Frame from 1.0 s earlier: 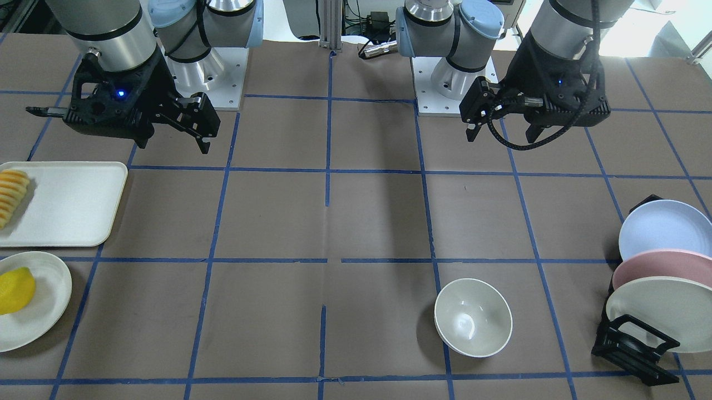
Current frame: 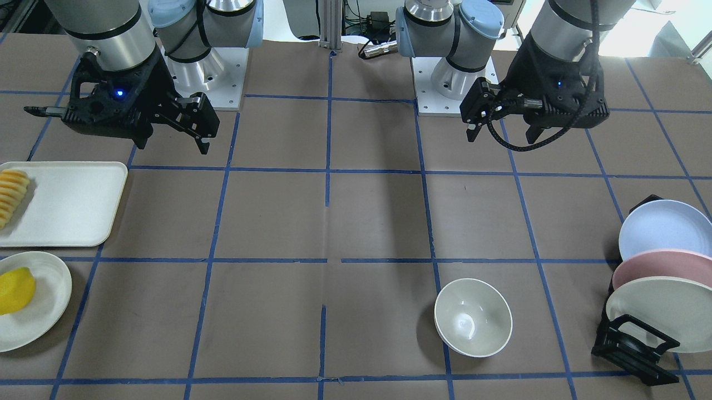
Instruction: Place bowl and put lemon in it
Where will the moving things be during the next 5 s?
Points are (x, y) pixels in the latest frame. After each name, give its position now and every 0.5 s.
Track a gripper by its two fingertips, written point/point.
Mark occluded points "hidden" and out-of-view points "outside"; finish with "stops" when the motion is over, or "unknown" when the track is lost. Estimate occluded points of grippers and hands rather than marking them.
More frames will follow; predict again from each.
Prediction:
white bowl: (473, 318) (473, 318) (473, 318) (473, 318) (466, 315) (448, 309) (431, 303) (359, 274) (331, 261) stops
yellow lemon: (13, 291) (13, 291) (13, 291) (13, 291) (13, 291) (13, 292) (13, 292) (3, 287) (23, 265) (115, 247) (228, 241)
robot's left gripper: (525, 142)/(471, 140) (516, 224)/(467, 223) (529, 280)/(484, 281) (523, 300)/(483, 302) (508, 310)/(489, 311) (500, 314)/(500, 314) (470, 307)/(470, 307) (389, 274)/(389, 274) (361, 258)/(361, 258) (367, 258)/(356, 260) (438, 239)/(391, 238)
robot's right gripper: (205, 150)/(148, 145) (198, 152)/(140, 148) (107, 185)/(48, 181) (29, 258)/outside (31, 287)/outside (39, 287)/outside (42, 284)/(1, 288) (25, 284)/outside (38, 256)/(4, 260) (132, 238)/(97, 239) (252, 228)/(219, 229)

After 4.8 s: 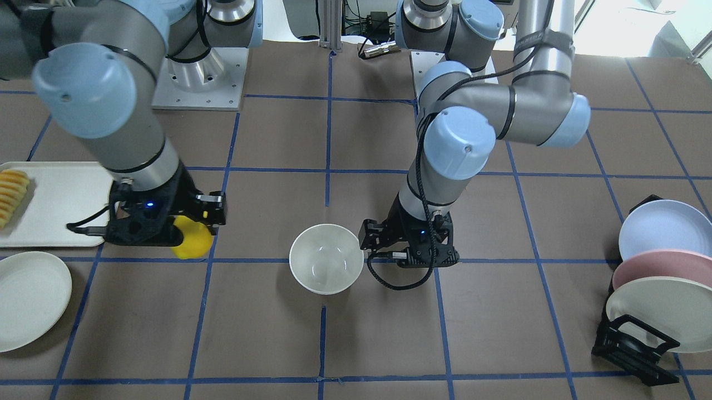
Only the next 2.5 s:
yellow lemon: (191, 238) (284, 248) (312, 261) (325, 268) stops
robot's left gripper: (410, 253)/(374, 254) (489, 203)/(438, 199) (514, 161)/(460, 156) (520, 164)/(466, 159) stops
robot's right gripper: (216, 230)/(182, 229) (308, 238)/(278, 241) (338, 256)/(310, 260) (338, 259)/(312, 263) (346, 251)/(309, 257) (307, 207)/(257, 210)

